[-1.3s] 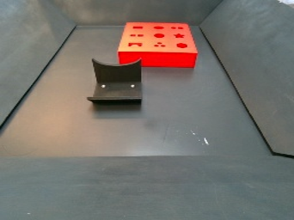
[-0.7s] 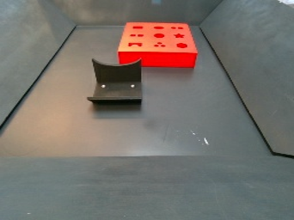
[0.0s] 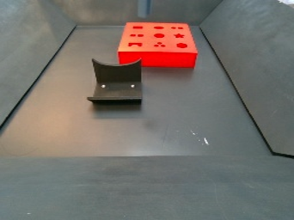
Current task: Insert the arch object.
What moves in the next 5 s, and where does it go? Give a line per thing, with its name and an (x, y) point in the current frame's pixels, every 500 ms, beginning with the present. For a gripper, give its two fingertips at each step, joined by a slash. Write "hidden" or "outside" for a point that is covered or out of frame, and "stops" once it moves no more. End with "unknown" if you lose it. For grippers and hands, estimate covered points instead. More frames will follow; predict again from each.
blue arch peg: (144, 4) (132, 6) (124, 9) (124, 14) (124, 18) (127, 21) (129, 24) (134, 25) stops
robot gripper: outside outside (127, 3)/(125, 1) (125, 10)/(124, 8) (124, 16)/(124, 13) (127, 19)/(127, 16) (129, 22)/(129, 19) (133, 23)/(133, 20) stops

